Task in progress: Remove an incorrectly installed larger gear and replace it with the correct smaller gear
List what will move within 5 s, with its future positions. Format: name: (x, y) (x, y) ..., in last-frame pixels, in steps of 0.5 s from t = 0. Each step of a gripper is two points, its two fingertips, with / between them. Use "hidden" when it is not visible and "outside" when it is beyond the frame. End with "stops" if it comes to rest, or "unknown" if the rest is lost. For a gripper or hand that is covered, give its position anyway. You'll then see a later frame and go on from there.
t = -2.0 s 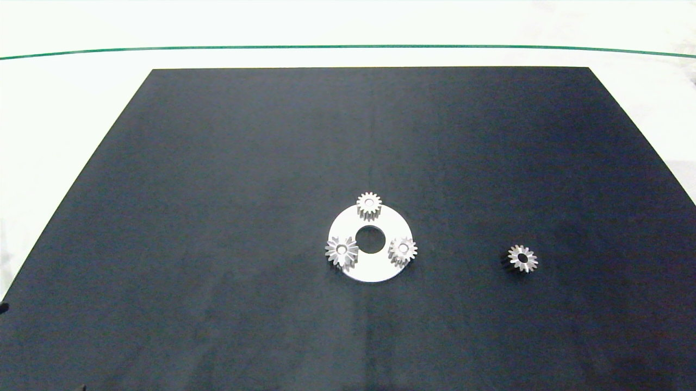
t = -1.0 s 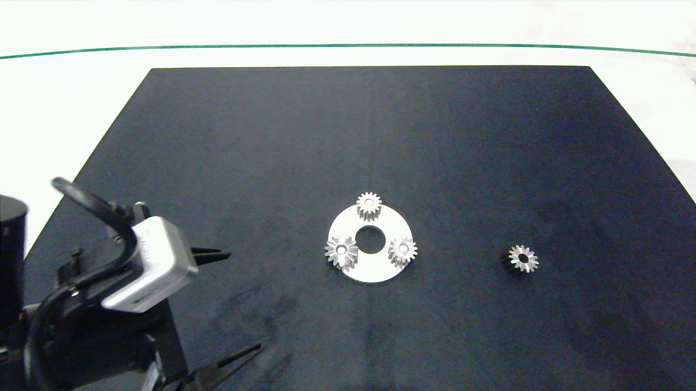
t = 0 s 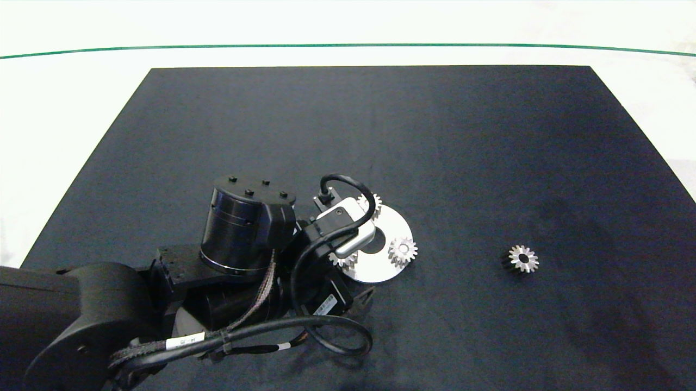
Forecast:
robot's left gripper: (332, 229)/(370, 288) (330, 229)/(366, 283) (329, 227)/(363, 278) (331, 231)/(360, 274) (334, 236)/(357, 270) (336, 241)/(354, 267) (339, 245)/(352, 264) (339, 252)/(348, 266) (342, 250)/(351, 264) (342, 244)/(351, 258) (337, 233)/(361, 271)

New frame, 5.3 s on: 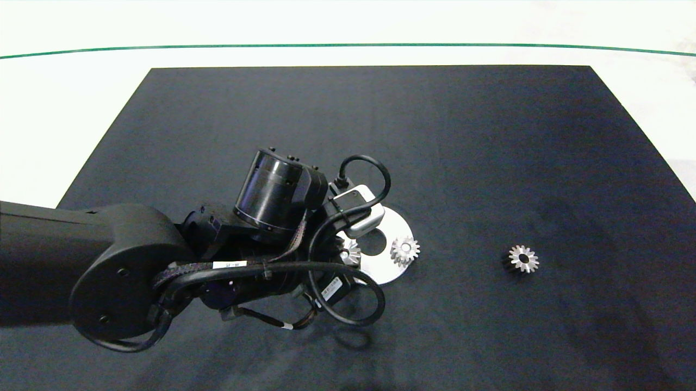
larger silver gear: (346, 257) (346, 257) (346, 257) (346, 257) (346, 257) (346, 257) (346, 256) (348, 257) (348, 257) (344, 253) (339, 244)
robot's left gripper: (331, 227)/(366, 283) (329, 229)/(364, 285) (332, 233)/(368, 286) (337, 230)/(370, 279) (336, 235)/(363, 275) (338, 240)/(360, 272) (339, 246)/(355, 271) (342, 251)/(354, 268) (344, 253)/(353, 266) (343, 255)/(352, 268) (349, 253)/(359, 266)

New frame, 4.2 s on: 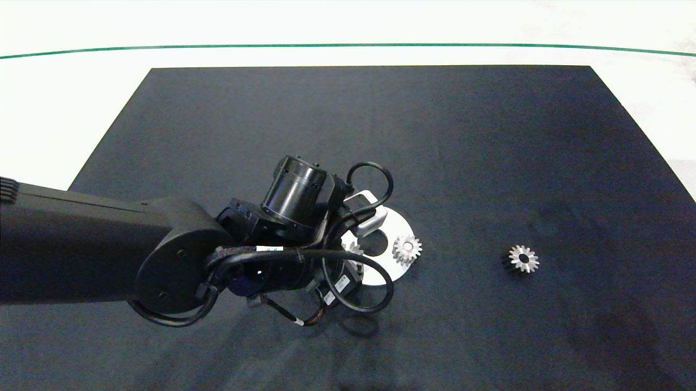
larger silver gear: (348, 257) (342, 249) (336, 241) (328, 232) (285, 212) (265, 217) (260, 224) (259, 228) stops
robot's left gripper: (344, 253)/(353, 266) (345, 256)/(354, 269) (352, 249)/(362, 263) (321, 229)/(332, 241) (279, 210)/(289, 220) (260, 216)/(270, 225) (239, 210)/(279, 246) (227, 204)/(269, 241) (152, 174)/(212, 212) (18, 141)/(108, 178) outside/(33, 148)
robot's right gripper: outside outside outside outside outside outside outside outside (660, 261)/outside (596, 273)/(658, 244) (550, 279)/(604, 250)

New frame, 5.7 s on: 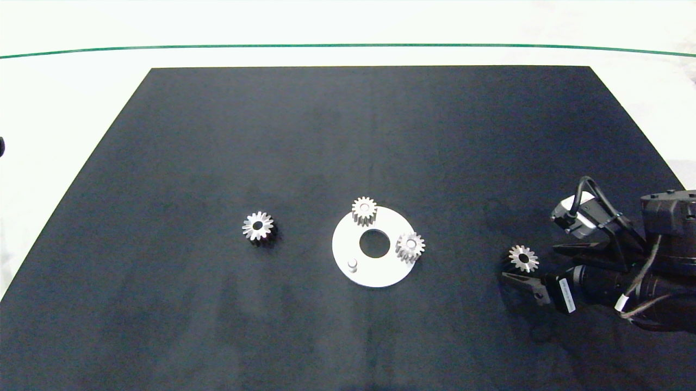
smaller silver gear with dark sides: (521, 260) (521, 260) (521, 260) (522, 259) (524, 258) (525, 257) (522, 246) (493, 236) (444, 236) (399, 245) (370, 251)
robot's right gripper: (510, 271)/(560, 246) (505, 268)/(550, 246) (507, 266)/(544, 248) (511, 263)/(541, 250) (515, 259)/(537, 249) (519, 259)/(533, 253) (522, 253)/(532, 249) (496, 245)/(505, 238) (442, 236)/(451, 229) (397, 246)/(406, 238) (364, 250)/(373, 241)

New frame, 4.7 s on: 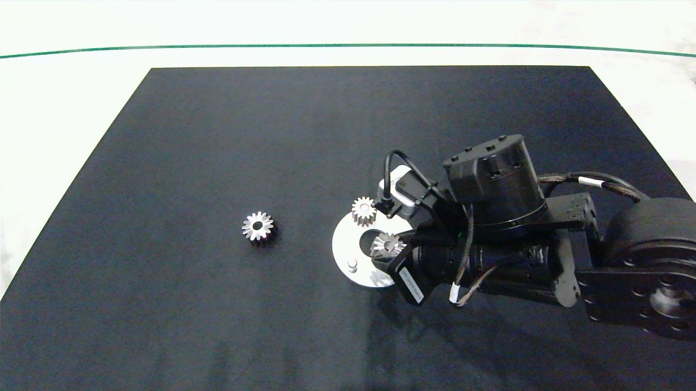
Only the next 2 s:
smaller silver gear with dark sides: (387, 248) (362, 253) (357, 256) (353, 259) (349, 262)
robot's right gripper: (385, 249)/(394, 240) (359, 253)/(367, 244) (353, 256)/(361, 247) (347, 262)/(355, 253) (328, 283)/(371, 236)

